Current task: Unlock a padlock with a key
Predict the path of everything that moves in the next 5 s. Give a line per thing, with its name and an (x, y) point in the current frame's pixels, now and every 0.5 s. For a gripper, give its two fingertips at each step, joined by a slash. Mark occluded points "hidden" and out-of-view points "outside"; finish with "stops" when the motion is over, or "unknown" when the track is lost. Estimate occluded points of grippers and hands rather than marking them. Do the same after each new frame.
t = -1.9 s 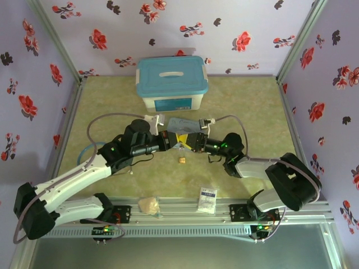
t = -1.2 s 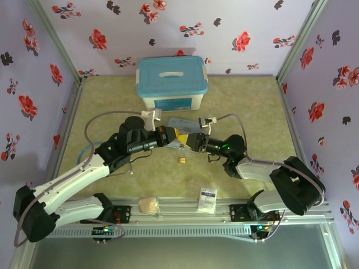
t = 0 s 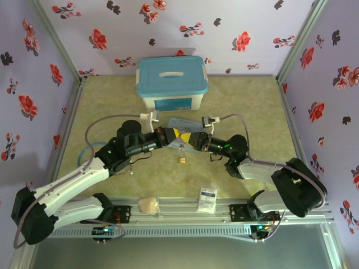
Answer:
small metal key: (180, 134) (180, 134) (179, 134) (179, 134) (179, 134) (183, 139) (190, 144) (197, 147) (199, 149) (201, 151) (204, 154)
robot's left gripper: (178, 130)/(178, 130) (178, 130)/(178, 130) (177, 130)/(177, 130) (177, 131)/(177, 131) (177, 131)/(177, 131) (166, 133)/(177, 129) (169, 150)/(181, 148) (176, 156)/(187, 155) (183, 156)/(189, 156) (188, 157)/(193, 156) (188, 155)/(194, 154)
robot's right gripper: (182, 136)/(181, 136) (181, 136)/(181, 136) (180, 136)/(180, 136) (180, 135)/(179, 135) (180, 135)/(180, 135) (185, 138)/(185, 138) (198, 142)/(198, 142) (200, 147)/(201, 147) (203, 149)/(203, 149) (206, 153)/(206, 153) (208, 154)/(208, 154)

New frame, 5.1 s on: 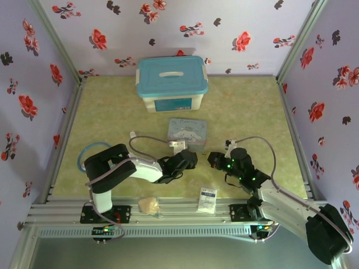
blue cartoon tin box: (187, 135) (191, 132) (190, 133) (188, 131) (191, 132) stops
small brass padlock: hidden (192, 150) (192, 150) (193, 147) (195, 146) (195, 146) (196, 145) (196, 145) stops
small metal key: (204, 154) (206, 156) (206, 162) (209, 157) (204, 157) (204, 155) (204, 154) (204, 153) (205, 152) stops
robot's left gripper: (189, 154)/(194, 153) (194, 153)/(197, 152) (197, 153)/(198, 152) (197, 148)/(198, 147) (199, 147)/(199, 145) (199, 147)/(200, 145) (200, 146)/(201, 145) (200, 146)/(201, 145) (200, 145)/(200, 144) (201, 145)/(201, 144) (203, 143)/(203, 142)
robot's right gripper: (208, 155)/(208, 155) (210, 157)/(210, 157) (210, 163)/(210, 163) (212, 159)/(212, 159) (207, 159)/(207, 159) (208, 155)/(208, 155) (208, 156)/(208, 156) (208, 155)/(208, 155) (208, 153)/(208, 153) stops

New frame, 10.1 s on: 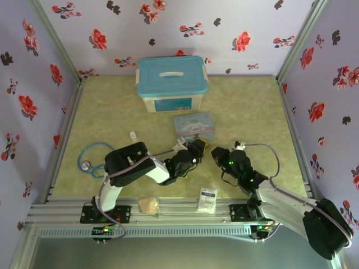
blue cartoon tin box: (194, 128) (193, 127) (196, 128) (200, 129) (200, 129) (200, 130) (200, 131) (200, 132) stops
small brass padlock: (200, 141) (199, 142) (201, 142) (204, 144) (203, 143) (203, 144) (203, 146) (202, 147) (200, 150) stops
small metal key: (209, 147) (207, 148) (210, 148) (212, 149) (210, 147) (210, 149) (210, 151) (208, 153) (205, 155) (204, 155) hidden
robot's left gripper: (206, 142)/(206, 140) (204, 143)/(204, 141) (208, 143)/(208, 142) (210, 145)/(210, 144) (209, 143)/(209, 142) (209, 146)/(209, 144) (208, 147)/(209, 146) (205, 148)/(206, 147) (203, 151)/(204, 149) stops
robot's right gripper: (212, 149)/(212, 150) (208, 151)/(208, 151) (212, 151)/(212, 151) (213, 152)/(213, 152) (211, 150)/(211, 150) (211, 148)/(213, 151) (211, 155)/(213, 156) (211, 154)/(214, 154) (204, 157)/(209, 155) (205, 159)/(210, 157) (203, 162)/(209, 159)

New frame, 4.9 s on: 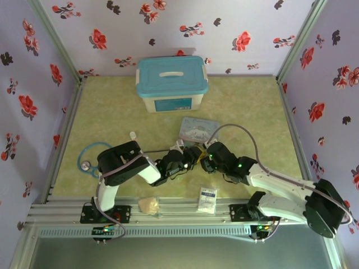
blue cartoon tin box: (199, 134) (199, 134) (198, 133) (197, 134) (195, 136) (190, 136) (186, 136) stops
small brass padlock: (199, 150) hidden hidden (194, 151) (191, 152) hidden hidden hidden hidden hidden hidden
robot's left gripper: (203, 150)/(203, 149) (203, 150)/(203, 149) (200, 151)/(201, 149) (199, 153)/(199, 151) (195, 155)/(195, 153) (193, 157)/(194, 156) (185, 159)/(188, 158) (180, 160)/(184, 159) (173, 162)/(178, 162) (176, 163)/(181, 165) (173, 156)/(185, 160)
robot's right gripper: (204, 160)/(209, 158) (201, 161)/(205, 159) (201, 160)/(202, 159) (198, 162)/(199, 162) (200, 155)/(207, 156) (204, 150)/(210, 153) (205, 151)/(211, 153) (205, 152)/(211, 154) (205, 151)/(211, 154) (205, 151)/(210, 154) (203, 149)/(210, 152)

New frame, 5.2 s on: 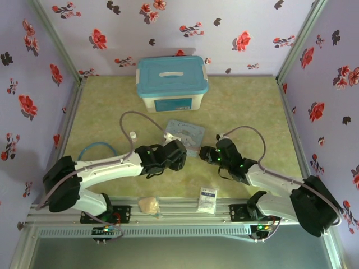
robot's left gripper: (168, 153)/(181, 156) (147, 140)/(162, 139) (149, 135)/(163, 133) (151, 130)/(166, 129) (163, 129)/(172, 128) (165, 128)/(172, 127) stops
robot's right gripper: (202, 151)/(209, 152) (179, 160)/(189, 160) (176, 163)/(184, 164) (179, 164)/(185, 165) (184, 164)/(189, 165) (185, 162)/(189, 164) (185, 158)/(189, 160) (188, 151)/(190, 153) (192, 151)/(192, 151) (194, 149)/(194, 149) (195, 146)/(196, 146)

